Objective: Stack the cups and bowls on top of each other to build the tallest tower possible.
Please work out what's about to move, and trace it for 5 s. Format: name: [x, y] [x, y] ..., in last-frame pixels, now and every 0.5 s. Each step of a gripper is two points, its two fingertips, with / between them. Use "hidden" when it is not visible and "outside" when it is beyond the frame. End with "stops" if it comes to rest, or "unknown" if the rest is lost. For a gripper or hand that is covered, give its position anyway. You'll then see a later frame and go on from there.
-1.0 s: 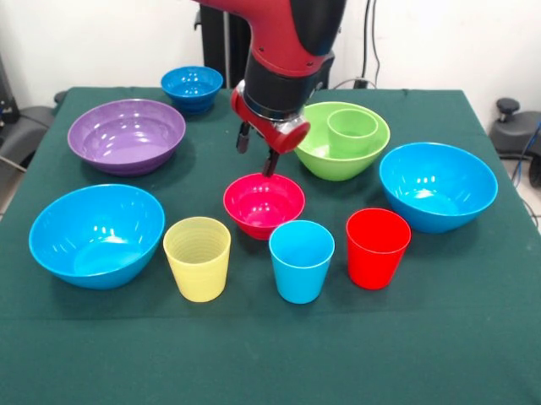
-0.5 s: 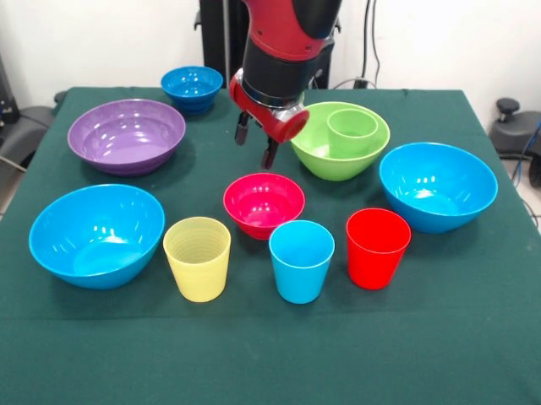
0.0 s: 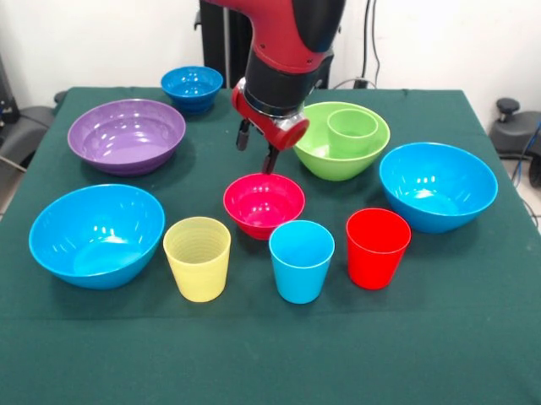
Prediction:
gripper: [264, 170]/[246, 152] [265, 172]/[248, 154] [266, 174]/[249, 157] [256, 163]/[239, 145] [238, 143]/[221, 123] [234, 138]/[217, 116] [233, 140]/[217, 119] [246, 147]/[228, 126] [259, 162]/[240, 141] [275, 202]/[256, 184] [281, 211]/[262, 194]

